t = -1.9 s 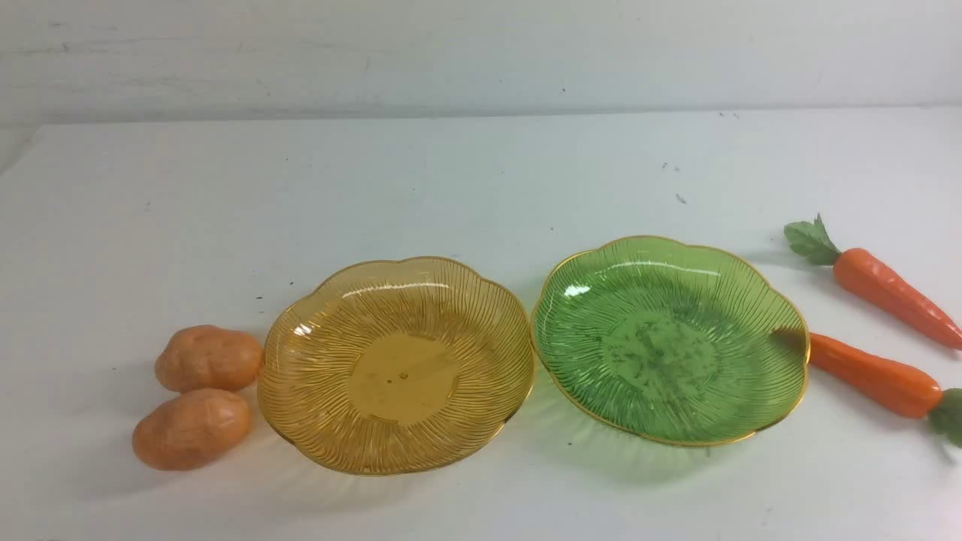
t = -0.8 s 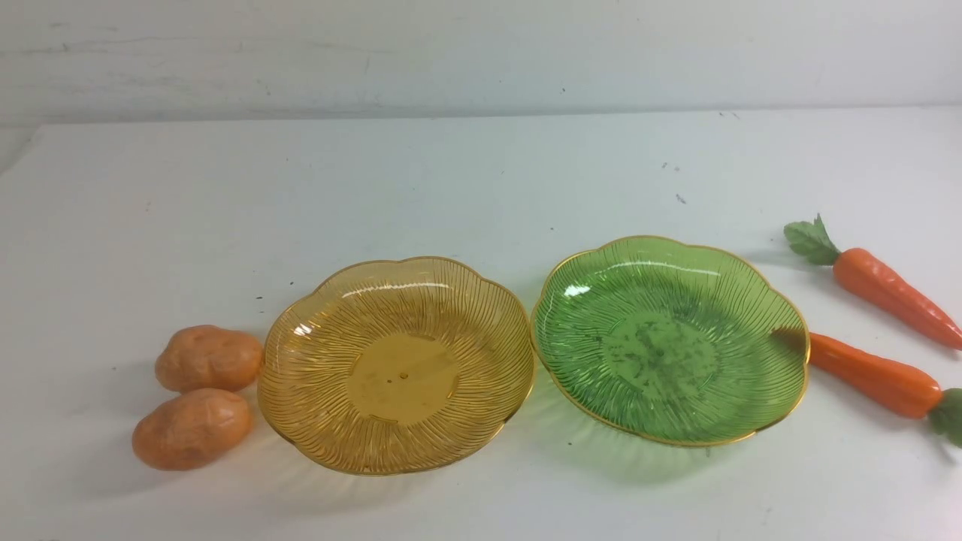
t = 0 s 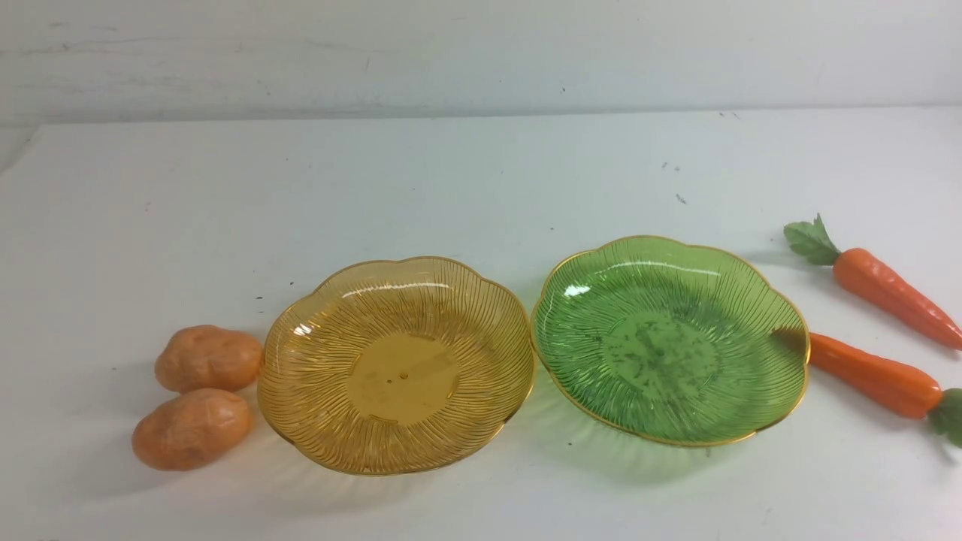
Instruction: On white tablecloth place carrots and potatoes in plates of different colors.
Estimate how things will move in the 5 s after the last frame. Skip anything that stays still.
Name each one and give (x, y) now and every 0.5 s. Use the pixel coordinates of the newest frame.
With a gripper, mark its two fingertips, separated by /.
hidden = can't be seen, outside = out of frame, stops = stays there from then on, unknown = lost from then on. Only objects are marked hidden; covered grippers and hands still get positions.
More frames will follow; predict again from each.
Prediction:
orange carrot with dark leaves: (881, 380) (881, 380) (881, 380) (881, 380) (881, 380) (881, 380) (821, 324) (755, 274) (725, 304) (696, 335) (696, 335)
robot's right gripper: outside outside outside (960, 377)/(960, 377) (909, 350)/(935, 341) (883, 420)/(925, 394) (896, 280)/(944, 268) (703, 325)/(740, 312) (735, 318)/(789, 293) (902, 284)/(928, 281) (868, 324)/(926, 317)

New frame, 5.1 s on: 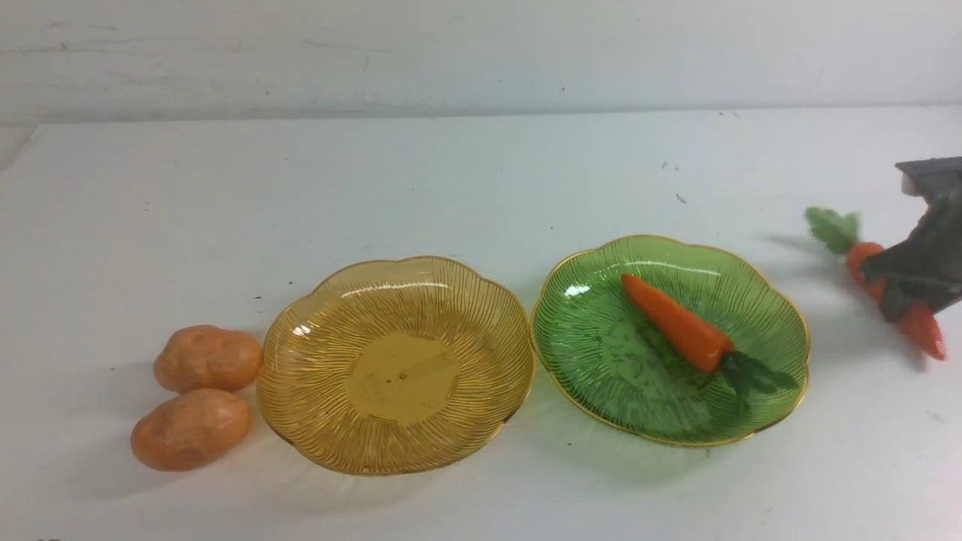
orange carrot with light leaves: (881, 280) (839, 125) (760, 214) (680, 303) (633, 356) stops
smooth oval potato: (192, 428) (192, 428) (192, 428) (192, 428) (192, 428) (192, 428) (192, 428) (192, 427) (191, 423) (178, 395) (335, 334)
robot's left gripper: outside outside outside (54, 471)/(54, 470) (64, 495)/(64, 495) (144, 459)/(181, 460) (125, 397)/(202, 423) (159, 404)/(216, 440) (170, 418)/(208, 438) (145, 435)/(176, 448) (281, 292)/(311, 301)
robot's right gripper: (881, 321)/(917, 316) (842, 177)/(867, 182) (626, 356)/(676, 337) (682, 245)/(687, 243) (830, 169)/(830, 169) (857, 292)/(857, 292) (859, 293)/(859, 293) (857, 294)/(857, 294) (840, 299)/(840, 299) (837, 300)/(837, 300) (826, 303)/(826, 303)

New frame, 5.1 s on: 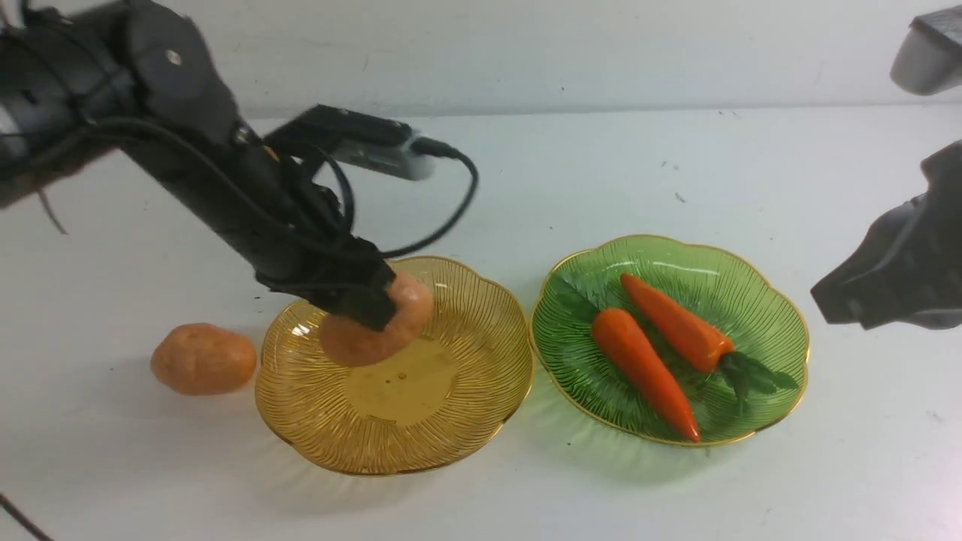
smooth oval potato: (376, 320) (424, 344) (437, 365) stops
robot's left gripper: (333, 300)/(362, 311) (391, 317)/(442, 334) (190, 247)/(191, 248) (167, 352)/(188, 362) (172, 307)/(198, 343) (192, 332)/(215, 366) (187, 356)/(202, 373) (135, 261)/(136, 262) (152, 280)/(162, 280) (140, 364)/(219, 361) (169, 408)/(243, 402)
robot's right gripper: (825, 303)/(825, 303) (825, 303)/(825, 303) (824, 305)/(824, 305) (820, 310)/(820, 310) (817, 304)/(817, 304) (811, 289)/(811, 289) (810, 290)/(810, 290) (812, 294)/(812, 294) (816, 305)/(817, 305) stops

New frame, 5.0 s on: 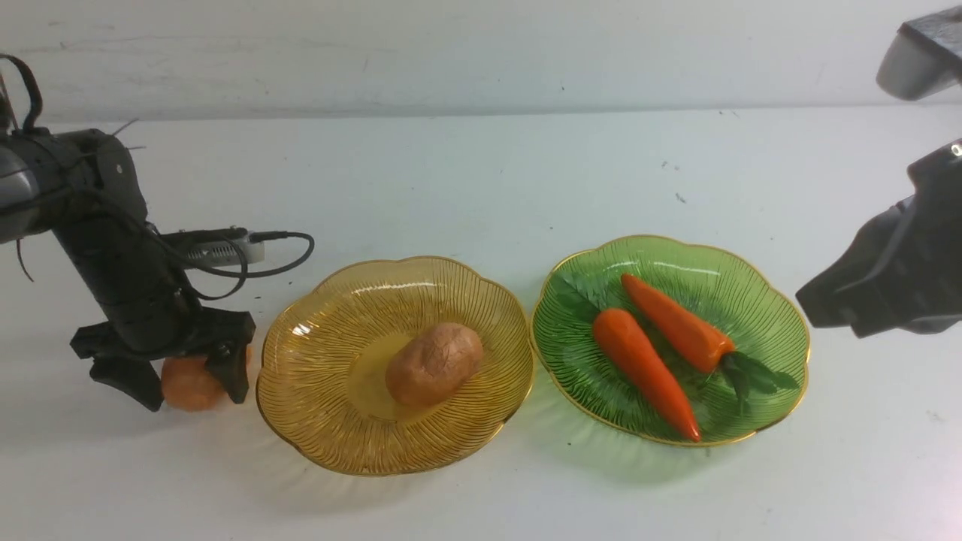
lumpy potato: (206, 367) (254, 332) (323, 296) (344, 294) (348, 303) (351, 311) stops
robot's left gripper: (168, 406)/(243, 400) (176, 396)/(222, 393) (258, 330)/(304, 327) (319, 341)/(369, 348) (308, 349)/(365, 357) (313, 261)/(314, 261) (307, 260)/(307, 260) (299, 258)/(299, 258) (293, 233)/(293, 233) (123, 227)/(123, 227) (167, 350)/(167, 350)
robot's right gripper: (810, 306)/(810, 306) (810, 306)/(810, 306) (808, 305)/(808, 305) (809, 309)/(809, 308) (912, 272)/(913, 272) outside outside outside outside stops

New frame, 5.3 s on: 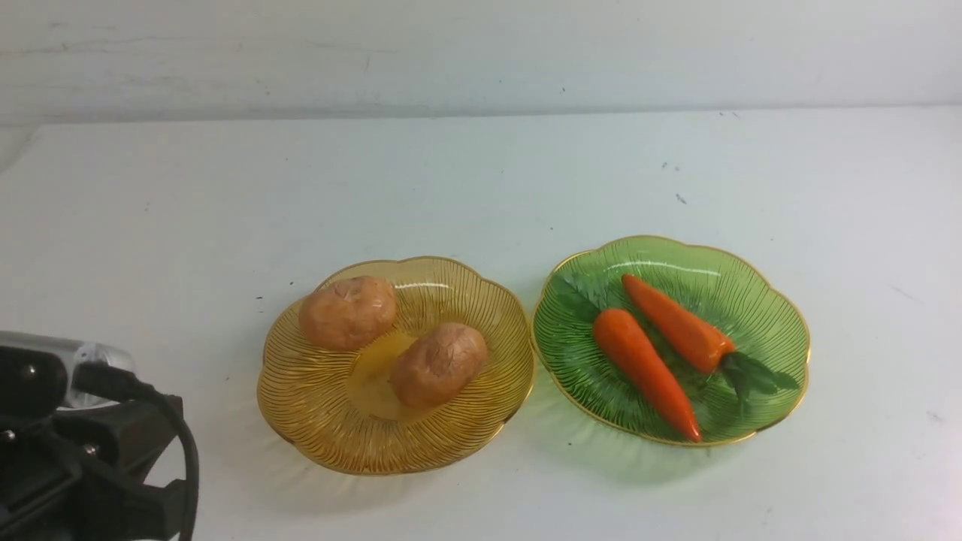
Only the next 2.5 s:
robot's left gripper: (174, 411)/(174, 411) (56, 452)/(56, 452) outside stops

